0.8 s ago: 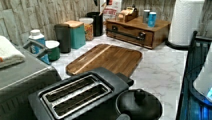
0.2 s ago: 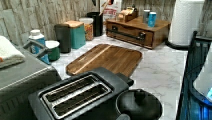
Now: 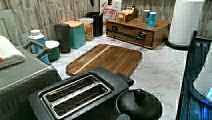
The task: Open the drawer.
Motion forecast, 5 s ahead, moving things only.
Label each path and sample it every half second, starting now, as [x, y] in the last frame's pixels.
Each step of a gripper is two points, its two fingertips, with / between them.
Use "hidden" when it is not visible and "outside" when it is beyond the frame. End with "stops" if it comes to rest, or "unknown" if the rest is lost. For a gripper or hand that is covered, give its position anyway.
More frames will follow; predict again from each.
black robot gripper: [93, 6]/[109, 5] [101, 11]/[115, 9] [112, 13]/[124, 11] [117, 16]/[128, 13] [117, 21]/[127, 16] [118, 28]/[127, 22] [117, 32]/[126, 26] [117, 37]/[126, 30] [118, 43]/[127, 36] [118, 46]/[127, 39] [116, 48]/[125, 41]

